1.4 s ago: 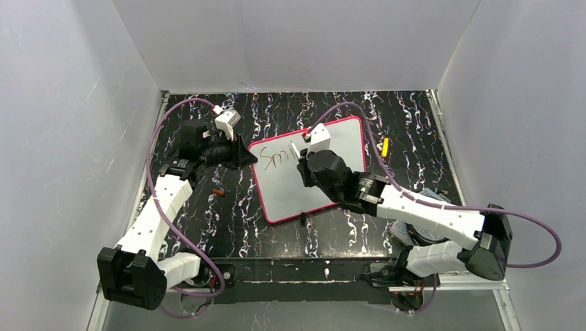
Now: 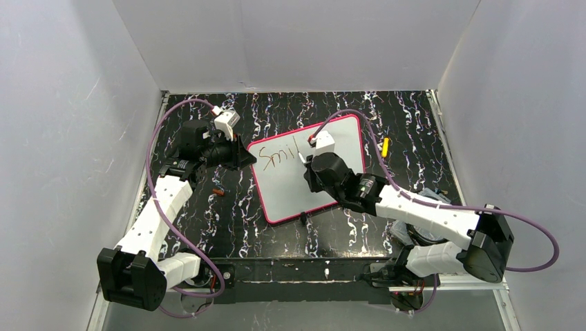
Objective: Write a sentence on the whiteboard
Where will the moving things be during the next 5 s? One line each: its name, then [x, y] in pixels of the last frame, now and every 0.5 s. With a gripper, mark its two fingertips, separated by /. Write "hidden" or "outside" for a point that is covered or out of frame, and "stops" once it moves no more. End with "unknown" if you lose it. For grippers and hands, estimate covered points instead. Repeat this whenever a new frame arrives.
white marker pen: [304, 163] [306, 163] [307, 163] [309, 164] [311, 161] [309, 155] [308, 161] [308, 164] [309, 165] [316, 160] [319, 157]
robot's right gripper: [307, 174]/[308, 173] [308, 179]/[309, 179] [312, 174]/[313, 173] [312, 174]/[313, 174] [315, 172]/[317, 172] [313, 166]/[314, 165] [310, 171]/[311, 171] [311, 177]/[312, 176] [312, 177]/[313, 176] [319, 170]/[320, 170] [321, 170]/[322, 170]

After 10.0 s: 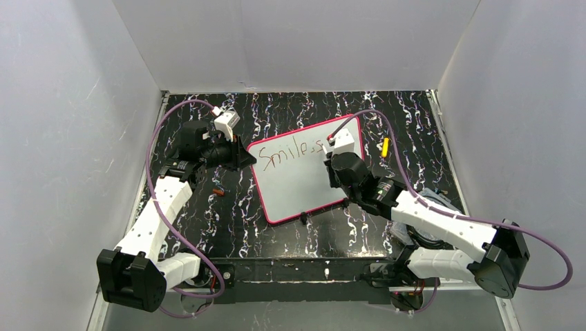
robot's right gripper: [330, 166]/[331, 166] [330, 173]/[332, 172] [333, 181]/[335, 181] [330, 162]/[331, 161] [330, 163]/[331, 162] [331, 163]/[332, 163] [332, 168]/[333, 168] [329, 170]/[330, 169] [331, 170]/[332, 170] [338, 166]/[340, 166] [336, 168]/[337, 167]

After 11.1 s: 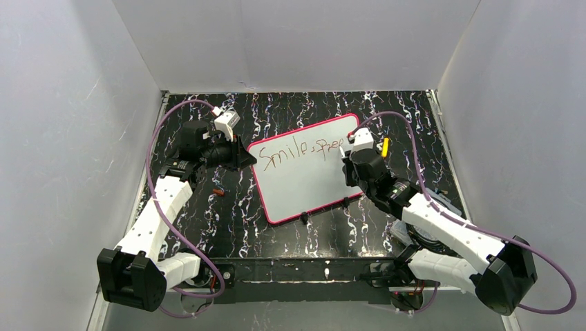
white marker pen: [344, 156] [345, 154] [346, 153] [347, 157] [348, 155] [350, 152] [350, 152] [348, 153] [349, 155] [349, 152] [348, 144]
robot's right gripper: [346, 167]/[347, 167] [348, 167]/[350, 167] [347, 162]/[349, 162] [348, 169]/[350, 169] [354, 157]/[355, 157] [352, 161]/[353, 161] [352, 162]/[354, 162] [350, 164]/[351, 163] [351, 167]/[352, 167] [353, 165]/[355, 165] [351, 154]/[352, 154]

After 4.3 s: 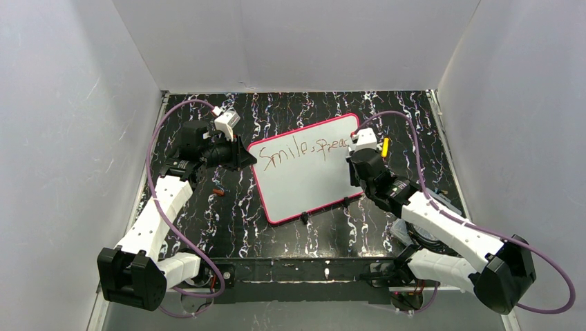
white marker pen: [351, 156] [347, 143] [349, 147] [351, 152] [334, 164] [314, 179] [296, 192] [288, 193] [281, 193] stops
robot's right gripper: [354, 168]/[355, 167] [351, 155]/[352, 154] [352, 159]/[353, 159] [353, 164]/[354, 163] [356, 165]/[358, 165] [339, 171]/[341, 170] [300, 203]/[301, 202] [290, 200]/[291, 200] [287, 201]/[288, 201] [286, 206]/[287, 205] [290, 205]/[291, 204]

